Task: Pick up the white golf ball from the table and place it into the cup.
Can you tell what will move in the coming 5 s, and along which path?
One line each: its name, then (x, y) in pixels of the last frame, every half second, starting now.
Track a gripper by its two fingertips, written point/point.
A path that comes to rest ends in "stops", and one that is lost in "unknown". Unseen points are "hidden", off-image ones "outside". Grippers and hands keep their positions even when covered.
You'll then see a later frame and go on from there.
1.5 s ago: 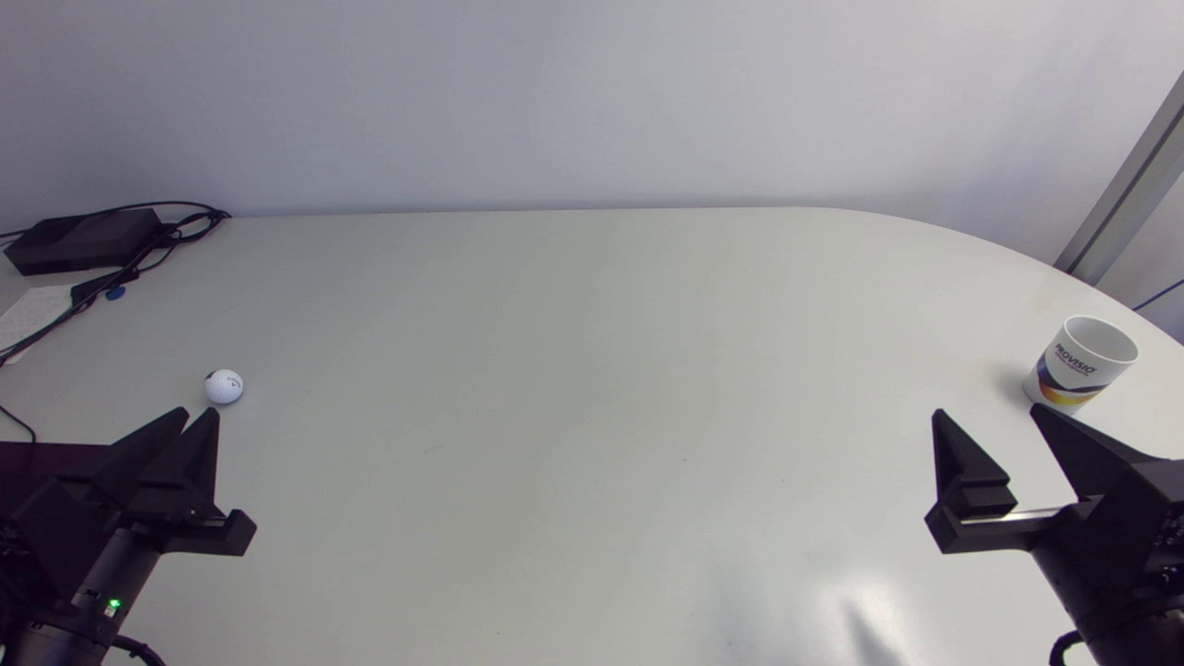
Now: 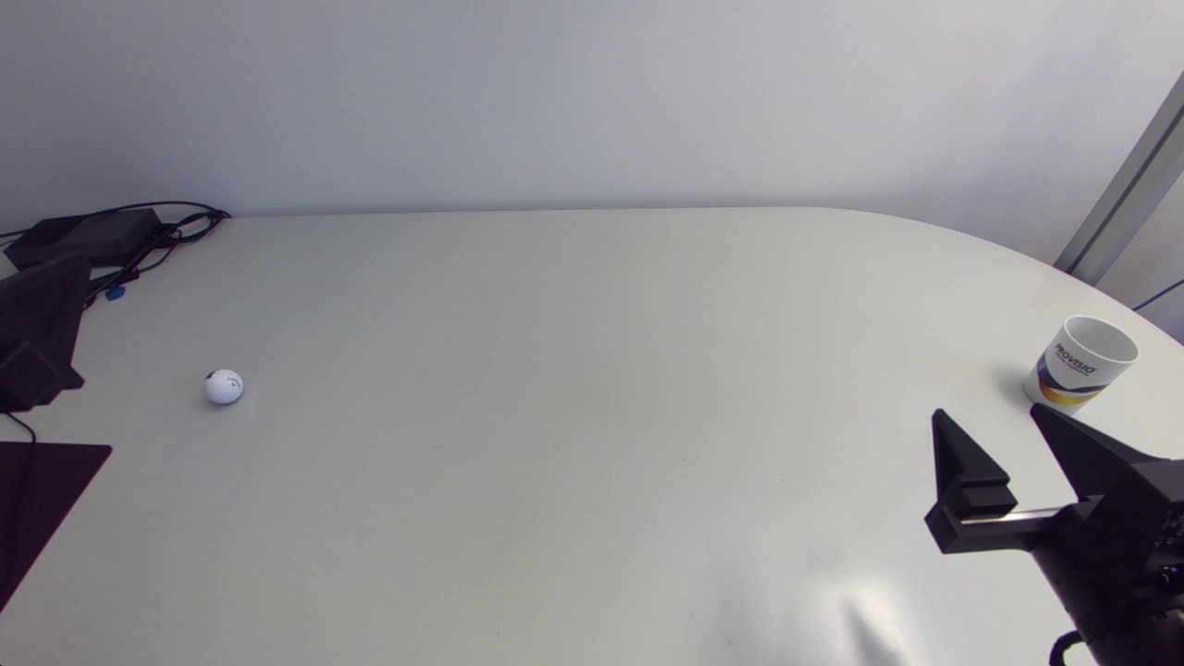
white golf ball: (224, 387) (224, 387) (224, 387) (224, 387) (224, 387) (226, 383) (239, 378) (248, 382) (259, 387) (264, 393) (278, 394)
robot's left gripper: outside/(105, 269) (90, 313)/(181, 277) (135, 354)/(211, 312) (117, 390)/(202, 366) (190, 379)/(261, 385) (196, 379)/(260, 383) (202, 371)/(263, 372) (224, 380)/(281, 381) (232, 383)/(288, 385) (237, 405)/(293, 410) (251, 396)/(303, 403)

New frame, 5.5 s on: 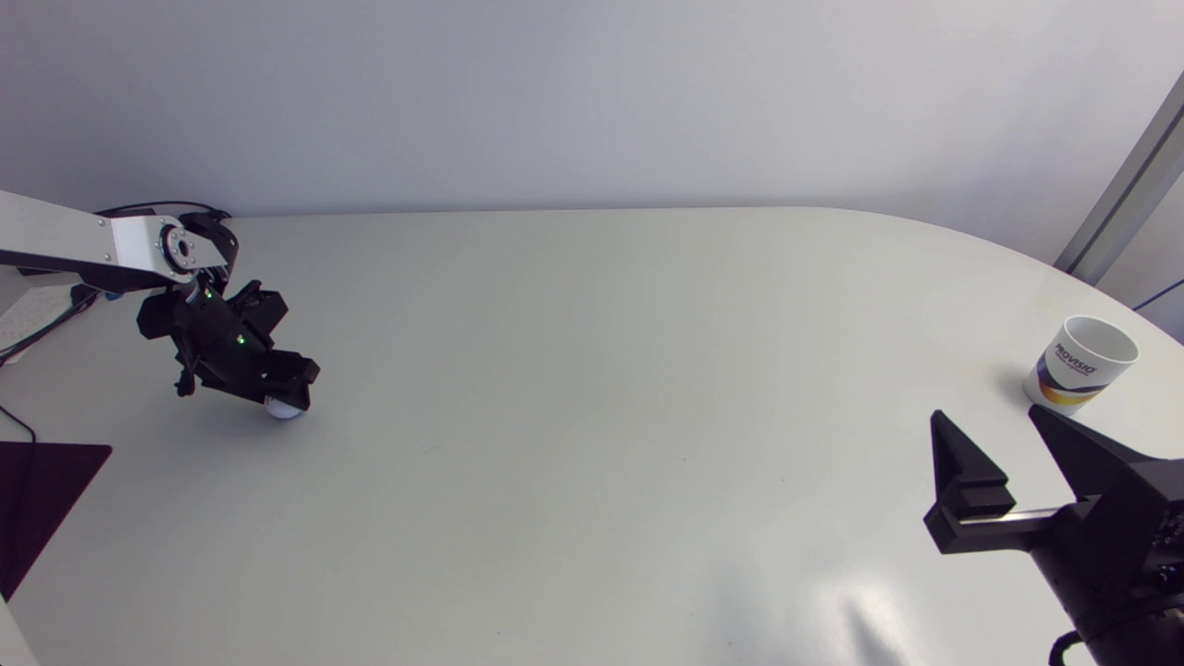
white golf ball: (285, 400) (265, 339) (348, 319) (425, 307) (476, 323) (528, 339) (561, 367) (588, 399) (604, 401) (614, 404) (619, 407)
robot's left gripper: (275, 407)/(310, 413) (258, 342)/(289, 349) (373, 337)/(396, 356) (422, 299)/(446, 326) (472, 311)/(494, 340) (536, 335)/(555, 369) (559, 367)/(575, 401) (598, 399)/(612, 434) (607, 388)/(622, 423) (615, 395)/(630, 431) (622, 400)/(637, 437)
robot's right gripper: (924, 419)/(1028, 414) (925, 418)/(1030, 412) (943, 399)/(1048, 399) (940, 269)/(1028, 294) (791, 281)/(843, 328) (701, 316)/(739, 367) (650, 362)/(694, 399) (623, 360)/(666, 394) (596, 388)/(642, 417) (581, 405)/(628, 428) (580, 404)/(616, 419)

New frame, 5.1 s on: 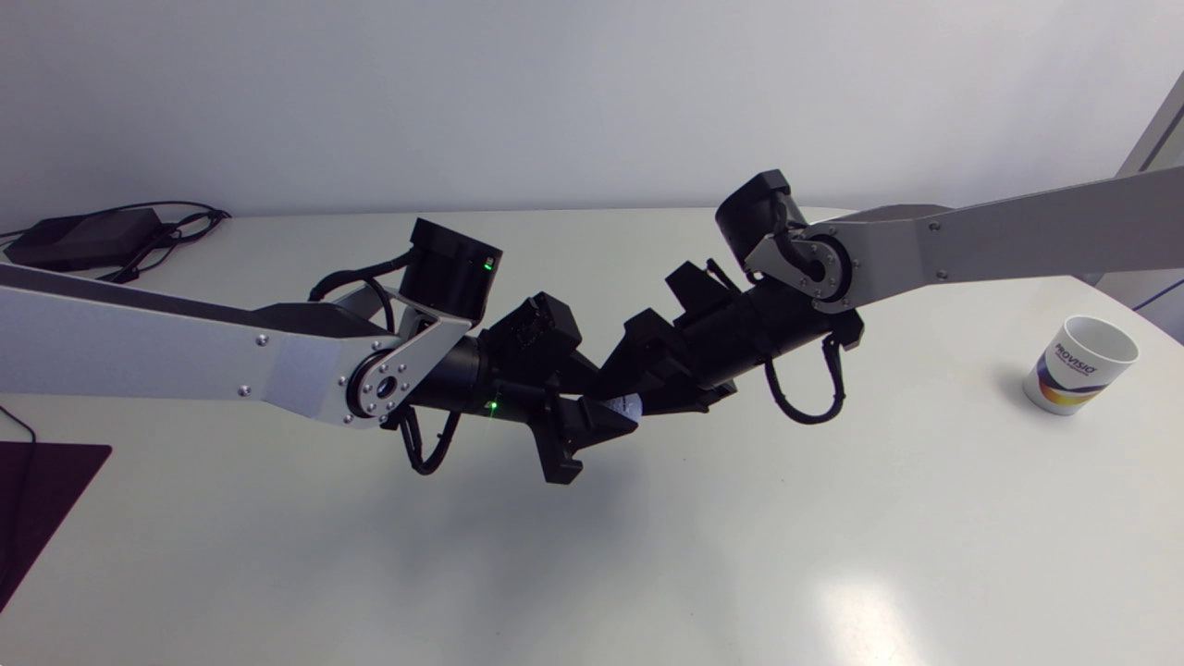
white golf ball: (620, 407) (624, 405) (622, 402) (767, 379) (949, 351) (1095, 327) (1131, 314) (1133, 303) (1131, 291) (1113, 323) hidden
robot's left gripper: (622, 400)/(637, 436) (626, 398)/(640, 434) (620, 387)/(642, 435) (577, 338)/(616, 402) (442, 296)/(499, 341) (398, 302)/(462, 346) (400, 304)/(466, 349) (408, 307)/(474, 353) (413, 309)/(479, 356) stops
robot's right gripper: (580, 405)/(616, 420) (587, 410)/(617, 421) (589, 409)/(616, 417) (675, 365)/(702, 377) (939, 330)/(970, 343) (1072, 320)/(1112, 332) (1101, 318)/(1143, 328) (1120, 269)/(1160, 281) (1100, 286)/(1139, 297) (1077, 327)/(1114, 338) (1079, 328)/(1119, 340)

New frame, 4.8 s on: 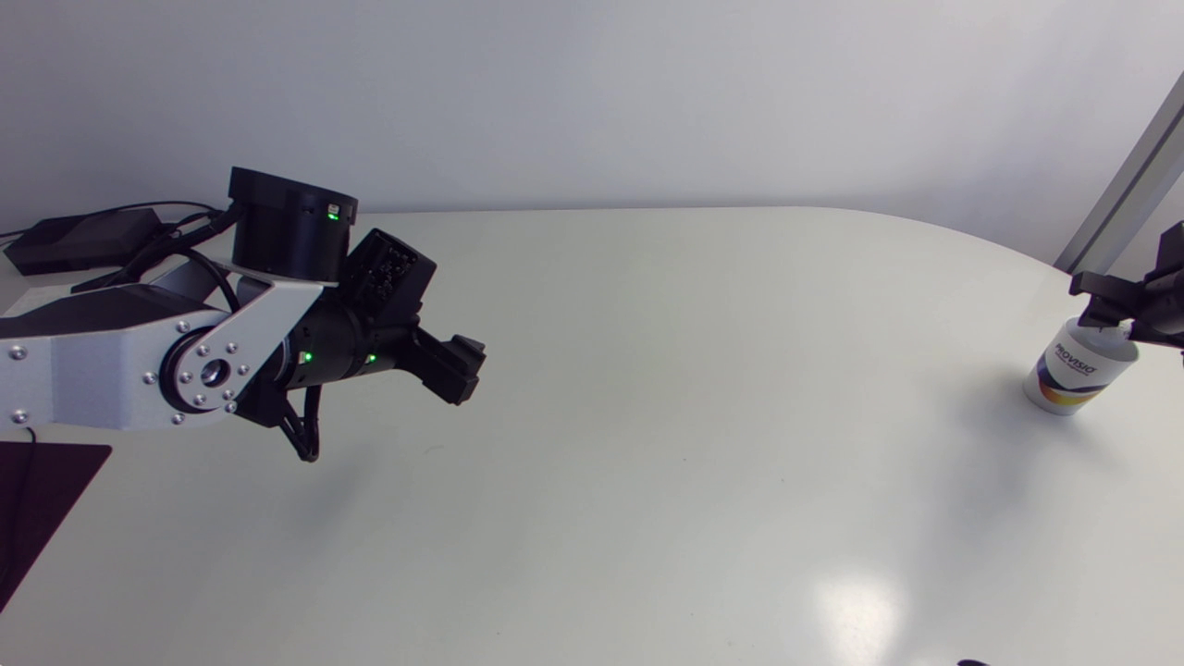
robot's left gripper: (419, 310)/(485, 358) (419, 310)/(485, 358) (387, 281)/(462, 327) (285, 260)/(381, 289) (194, 305)/(301, 322) (138, 369)/(252, 381) (120, 410)/(237, 422) (113, 423)/(231, 435) stops
robot's right gripper: (1076, 327)/(1114, 338) (1070, 326)/(1129, 343) (1032, 290)/(1109, 306) (923, 305)/(1008, 308) (898, 345)/(988, 342) (928, 378)/(1027, 377) (927, 407)/(1030, 401) (933, 434)/(1042, 426) (940, 435)/(1054, 421) (912, 441)/(1024, 409) (934, 433)/(1052, 405)

